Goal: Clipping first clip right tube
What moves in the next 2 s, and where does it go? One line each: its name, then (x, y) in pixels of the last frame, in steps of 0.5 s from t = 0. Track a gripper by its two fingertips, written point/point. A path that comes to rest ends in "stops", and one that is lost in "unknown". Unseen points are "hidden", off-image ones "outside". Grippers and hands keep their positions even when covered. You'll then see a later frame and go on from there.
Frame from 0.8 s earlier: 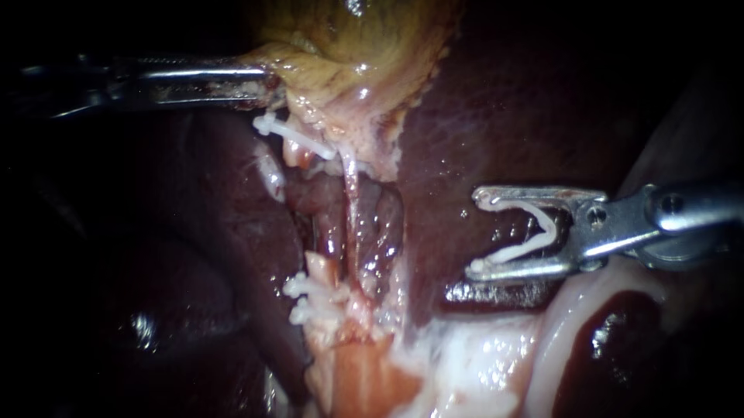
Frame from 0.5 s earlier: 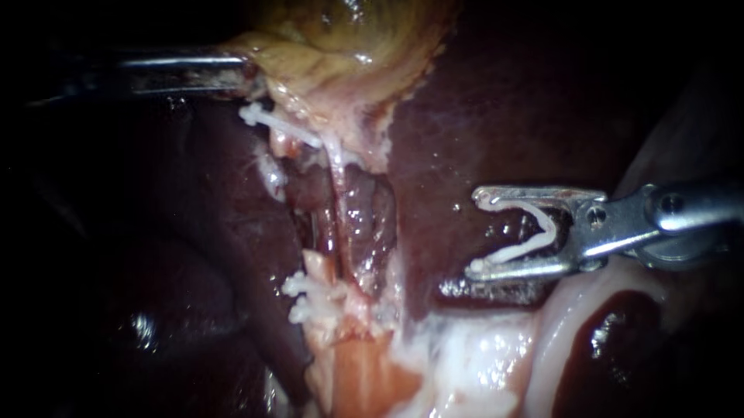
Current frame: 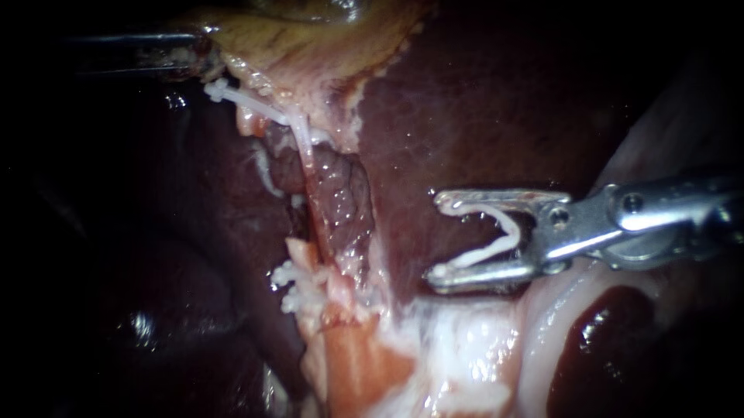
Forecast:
white surgical clip: (479, 240) (427, 276) (375, 312) (333, 339) (331, 334)
right gripper: (436, 200)/(425, 278) (379, 243)/(380, 316) (323, 286)/(334, 355) (278, 323)/(296, 383) (280, 338)/(287, 363)

